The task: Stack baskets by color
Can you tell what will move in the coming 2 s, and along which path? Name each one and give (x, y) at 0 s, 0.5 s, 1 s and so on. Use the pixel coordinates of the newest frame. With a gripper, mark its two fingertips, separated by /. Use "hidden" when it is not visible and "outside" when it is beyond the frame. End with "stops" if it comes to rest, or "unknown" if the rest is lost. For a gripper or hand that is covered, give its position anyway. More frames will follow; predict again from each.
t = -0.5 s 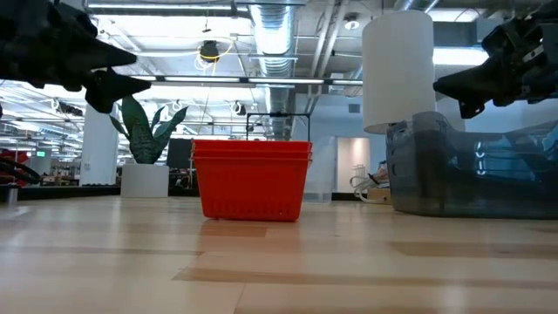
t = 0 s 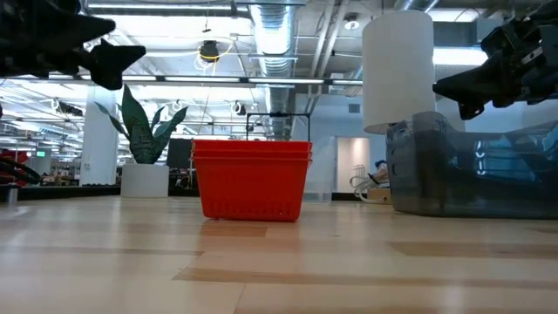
robot's left gripper: (143, 50)/(114, 29) (146, 74)/(120, 60) stops

